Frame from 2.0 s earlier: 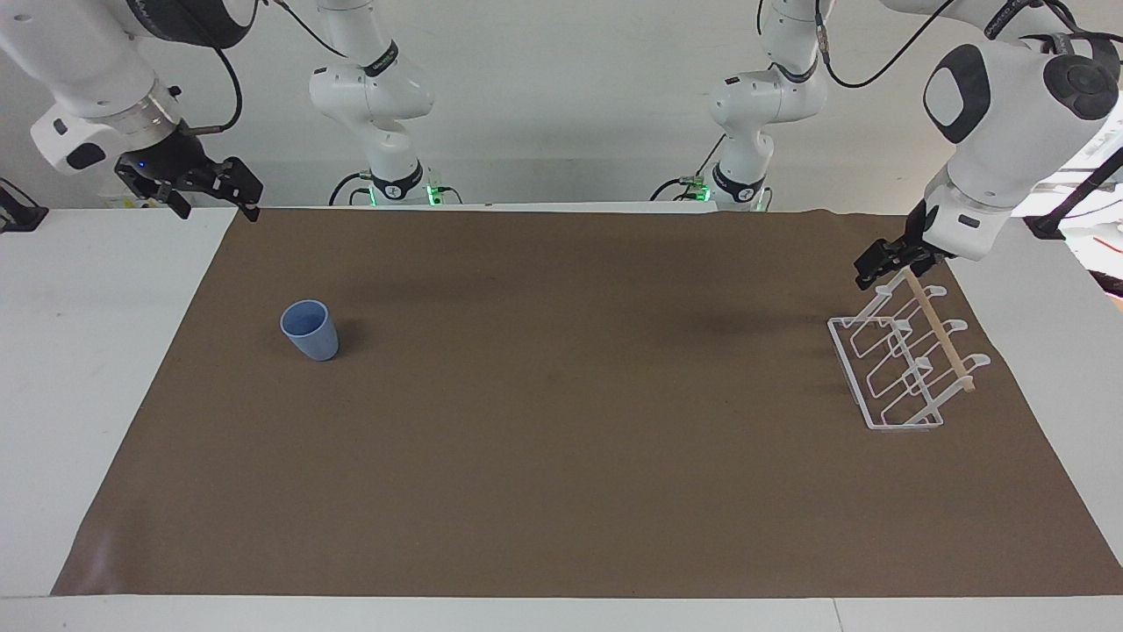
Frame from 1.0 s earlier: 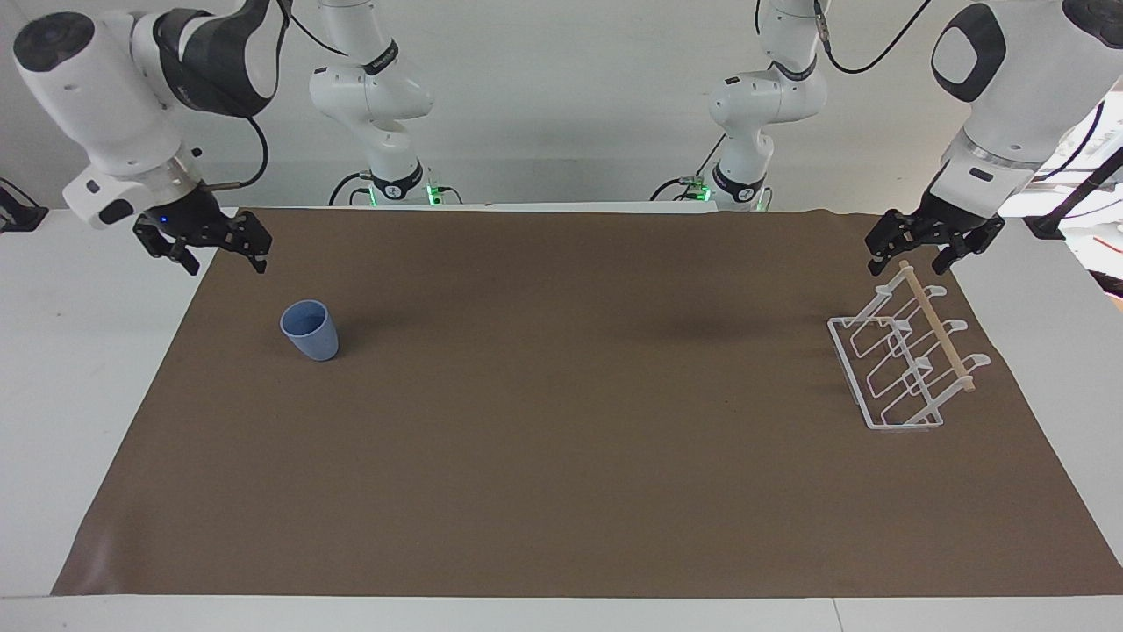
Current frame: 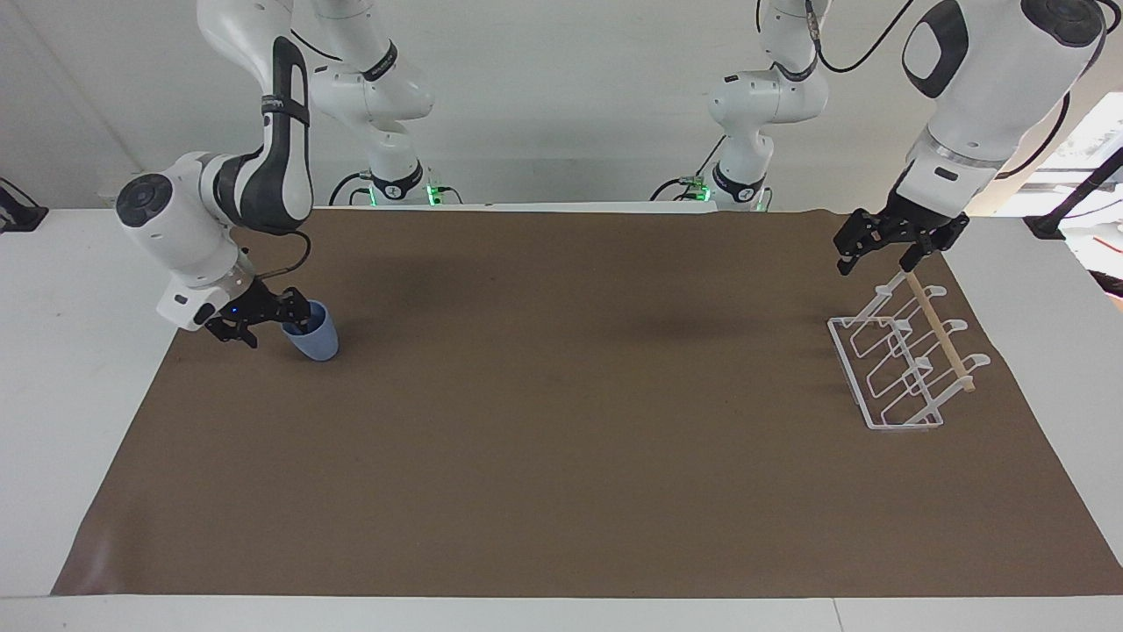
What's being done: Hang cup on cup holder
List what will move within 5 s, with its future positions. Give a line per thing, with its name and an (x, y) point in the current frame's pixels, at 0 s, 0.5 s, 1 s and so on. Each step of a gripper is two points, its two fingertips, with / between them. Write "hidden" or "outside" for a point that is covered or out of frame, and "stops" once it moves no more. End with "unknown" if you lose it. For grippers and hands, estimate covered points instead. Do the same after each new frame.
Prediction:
blue plastic cup: (311, 330) (311, 330) (328, 325) (416, 285) (551, 254) (620, 243) (633, 239) (633, 240) (635, 239) (637, 240) (690, 261)
robot's left gripper: (845, 269)/(904, 265) (852, 266)/(909, 261) (850, 272)/(896, 253) (784, 277)/(799, 243) (687, 259)/(685, 216) (657, 238)/(648, 192) (638, 262)/(630, 214) (639, 280)/(631, 232) (610, 265)/(604, 220) (610, 266)/(605, 227) (663, 288)/(655, 249)
robot's right gripper: (257, 344)/(305, 330) (280, 345)/(300, 338) (306, 337)/(308, 336) (401, 295)/(402, 294) (542, 263)/(543, 262) (610, 254)/(611, 253) (621, 248)/(621, 247) (620, 249)/(621, 249) (621, 246)/(622, 245) (620, 248)/(622, 246) (560, 260)/(582, 237)

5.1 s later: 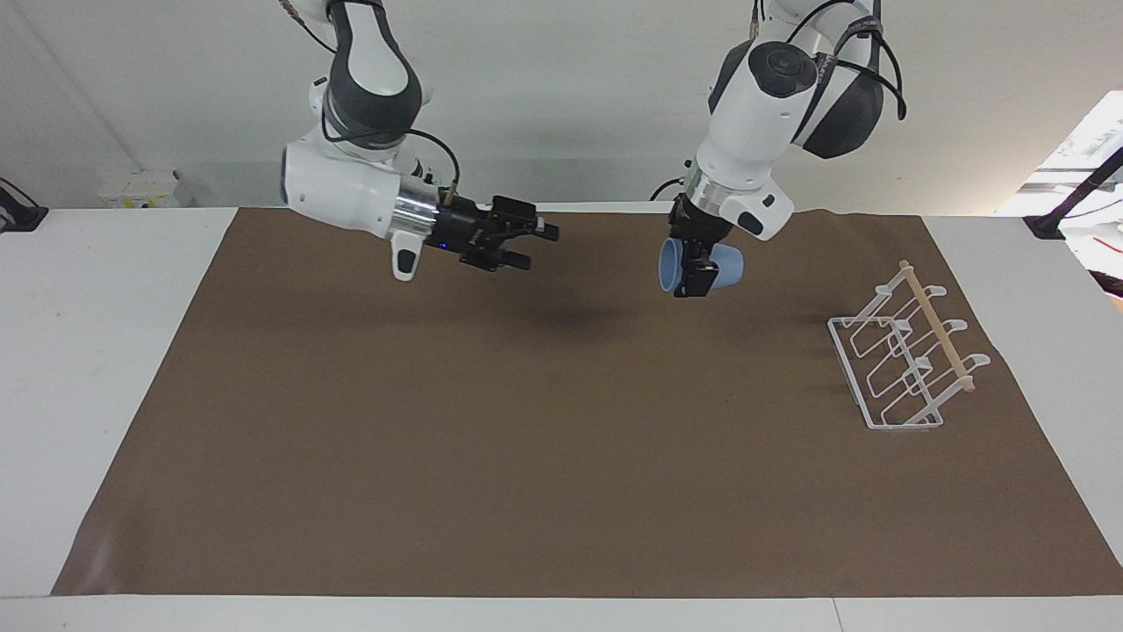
blue plastic cup: (700, 265) (842, 292) (899, 332) (934, 340) (937, 345) (940, 347) (934, 353) (932, 354) (902, 376) stops
robot's left gripper: (682, 296)/(673, 257) (825, 327)/(813, 289) (901, 367)/(890, 324) (938, 372)/(924, 328) (942, 377)/(927, 334) (948, 377)/(932, 335) (938, 384)/(923, 343) (939, 385)/(924, 344) (938, 386)/(917, 338) (960, 367)/(939, 317) (971, 324)/(968, 269)
robot's right gripper: (530, 262)/(556, 235) (305, 273)/(353, 261) (208, 205)/(273, 203) (201, 224)/(265, 225) (204, 228)/(269, 228) (204, 228)/(269, 228) (206, 226)/(269, 226) (208, 225)/(271, 225) stops

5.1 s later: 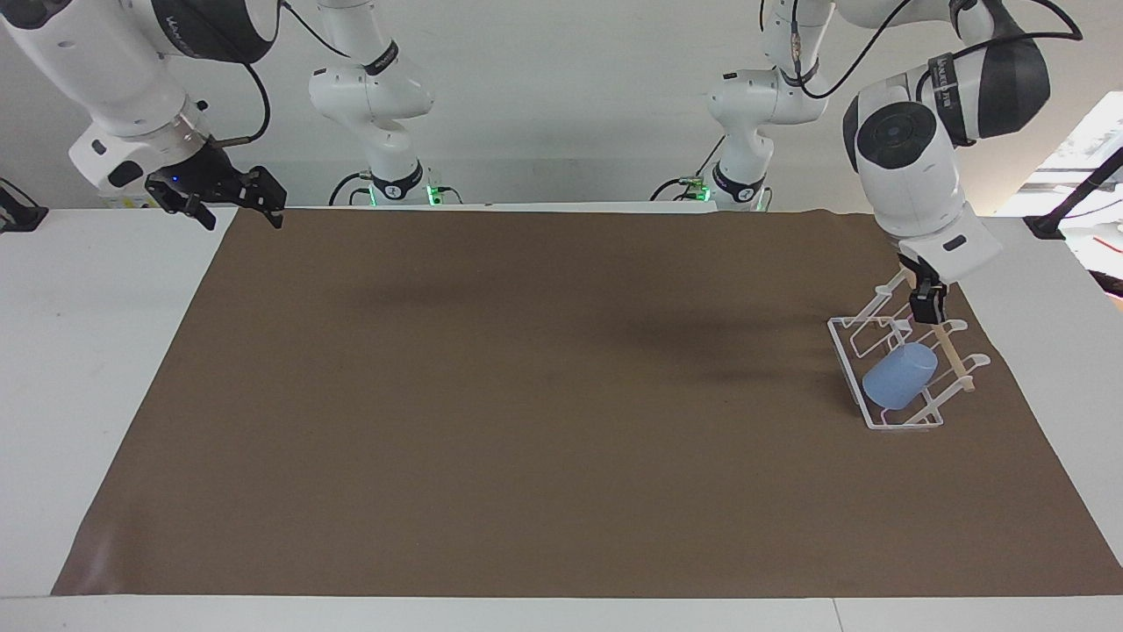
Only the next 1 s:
robot's left gripper: (947, 317)/(956, 264) (894, 280)/(937, 244) (865, 230)/(924, 220)

